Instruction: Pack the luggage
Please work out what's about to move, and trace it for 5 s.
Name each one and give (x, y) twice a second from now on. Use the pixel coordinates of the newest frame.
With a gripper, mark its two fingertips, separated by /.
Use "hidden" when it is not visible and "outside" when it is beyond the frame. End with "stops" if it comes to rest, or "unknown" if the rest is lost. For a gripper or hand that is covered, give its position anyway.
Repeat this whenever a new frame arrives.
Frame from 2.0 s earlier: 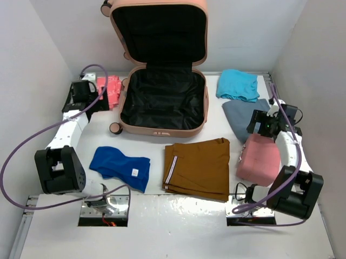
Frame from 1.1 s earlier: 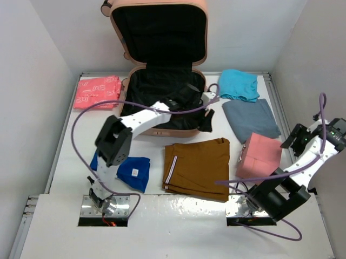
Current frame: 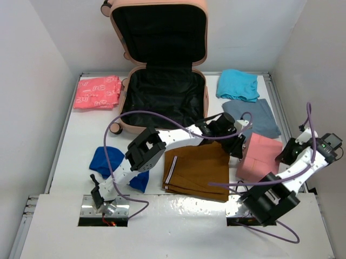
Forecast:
pink cosmetic case: (259, 159) (259, 159) (257, 158) (253, 153) (255, 144) (249, 143) (251, 137) (248, 119) (234, 99) (213, 85) (182, 94)
robot's left gripper: (239, 154)/(242, 156) (236, 155)/(238, 158) (235, 155)/(237, 158) (233, 152)/(235, 156) (229, 150)/(231, 152) (227, 138)/(232, 142) (230, 132)/(235, 135) (226, 118)/(231, 121) (211, 100)/(217, 104) (189, 86)/(196, 89) (172, 71)/(179, 73)
robot's right gripper: (278, 159)/(280, 160) (287, 163)/(289, 164) (272, 168)/(272, 168) (267, 156)/(267, 156) (267, 134)/(267, 134) (263, 140)/(263, 140) (266, 134)/(266, 134) (262, 112)/(262, 112) (247, 91)/(247, 91) (224, 77)/(224, 77) (198, 103)/(198, 103)

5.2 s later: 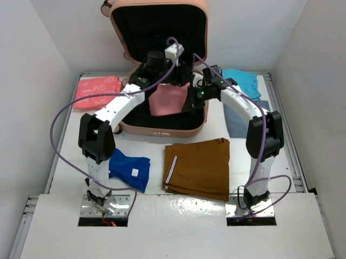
pink cosmetic case: (169, 99) (163, 94) (162, 94) (162, 94) (162, 94) (161, 94) (160, 91) (157, 88) (152, 86) (148, 87) (148, 87)
robot's left gripper: (185, 76)/(191, 78) (175, 74)/(186, 79) (137, 64)/(151, 63) (139, 83)/(151, 81) (142, 89)/(152, 86) (143, 88)/(153, 86) (144, 87)/(151, 85) (140, 82)/(146, 81) (134, 77)/(144, 75) (139, 83)/(143, 85) (148, 103)/(152, 105)
robot's right gripper: (183, 110)/(183, 110) (187, 107)/(192, 107) (179, 91)/(189, 90) (183, 76)/(192, 79) (173, 95)/(184, 100) (170, 93)/(181, 99) (172, 92)/(179, 95) (169, 81)/(175, 84) (163, 79)/(170, 81) (157, 83)/(166, 86) (162, 87)/(172, 90)

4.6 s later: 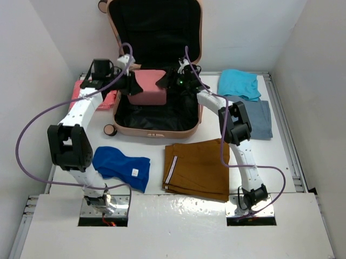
brown folded trousers: (197, 169) (197, 169) (197, 169) (197, 169) (197, 169) (194, 169) (192, 167) (197, 160) (196, 157) (179, 147) (166, 119)
robot's left gripper: (139, 88)/(143, 90) (147, 101)/(152, 104) (143, 94)/(154, 97) (132, 62)/(148, 70) (123, 68)/(139, 74) (117, 65)/(135, 70) (118, 61)/(136, 64) (118, 63)/(135, 66) (118, 66)/(135, 70) (114, 67)/(132, 70) (111, 65)/(129, 68)
robot's right gripper: (157, 84)/(166, 86) (164, 87)/(174, 91) (182, 82)/(192, 84) (214, 124)/(226, 123) (220, 159)/(232, 165) (215, 171)/(228, 180) (208, 175)/(213, 180) (217, 151)/(218, 151) (220, 154)/(220, 153) (193, 125)/(193, 125) (174, 91)/(174, 91)

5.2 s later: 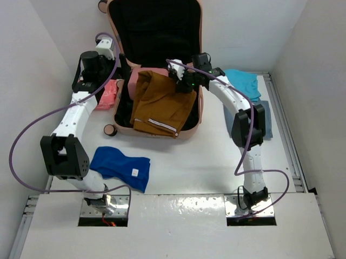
brown folded trousers: (162, 105) (158, 108) (152, 111) (146, 115) stops
royal blue garment with white label: (121, 168) (121, 168) (121, 168) (121, 168) (121, 168) (121, 168) (121, 168) (121, 168) (121, 168) (123, 170) (127, 151)
robot's left gripper: (112, 65)/(129, 67) (113, 67)/(129, 69) (110, 78)/(126, 79) (118, 83)/(127, 86) (136, 99)/(139, 100) (140, 122)/(141, 123) (140, 123)/(143, 123) (136, 110)/(146, 114) (123, 127)/(126, 146) (126, 159)/(124, 176) (129, 155)/(129, 156)
robot's right gripper: (177, 89)/(178, 88) (173, 90)/(173, 90) (162, 104)/(163, 104) (155, 118)/(156, 114) (152, 122)/(154, 117) (152, 121)/(157, 114) (169, 111)/(171, 110) (171, 119)/(173, 115) (174, 116)/(179, 109) (188, 107)/(196, 102) (191, 107)/(199, 102)

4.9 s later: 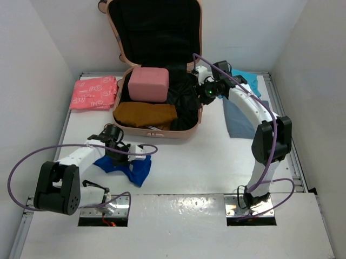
royal blue garment with white label: (125, 165) (137, 93) (143, 103) (145, 104) stops
coral cloth with white print: (94, 93) (94, 93) (94, 93) (94, 93) (94, 93) (94, 93) (94, 93) (97, 93) (98, 96) (98, 101) (98, 106)
robot's left gripper: (127, 160)/(127, 163) (131, 86)/(132, 87) (145, 102)/(145, 103) (143, 82)/(151, 98) (69, 51)/(91, 52) (71, 111)/(86, 102) (73, 109)/(85, 99) (87, 106)/(97, 94) (90, 106)/(91, 105) (102, 115)/(106, 113) (72, 70)/(86, 76)

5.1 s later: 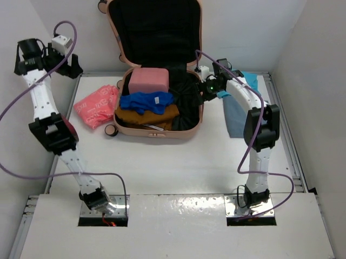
coral cloth with white print: (98, 106) (97, 106) (97, 106) (98, 107) (97, 111) (95, 120) (94, 122) (94, 122) (95, 121) (94, 108) (91, 72)
robot's left gripper: (69, 63)/(83, 71) (93, 95)/(101, 103) (91, 96)/(100, 105) (93, 98)/(101, 106) (95, 104)/(102, 112) (91, 111)/(97, 118) (77, 78)/(86, 86) (82, 107)/(91, 114) (87, 115)/(95, 121) (95, 119)/(96, 120) (80, 81)/(82, 83)
robot's right gripper: (193, 105)/(200, 101) (189, 105)/(197, 101) (188, 107)/(195, 102) (189, 107)/(196, 102) (189, 108)/(196, 103) (189, 107)/(196, 102) (190, 112)/(196, 106) (190, 113)/(197, 107) (191, 112)/(197, 106) (191, 113)/(197, 107) (191, 115)/(197, 109)

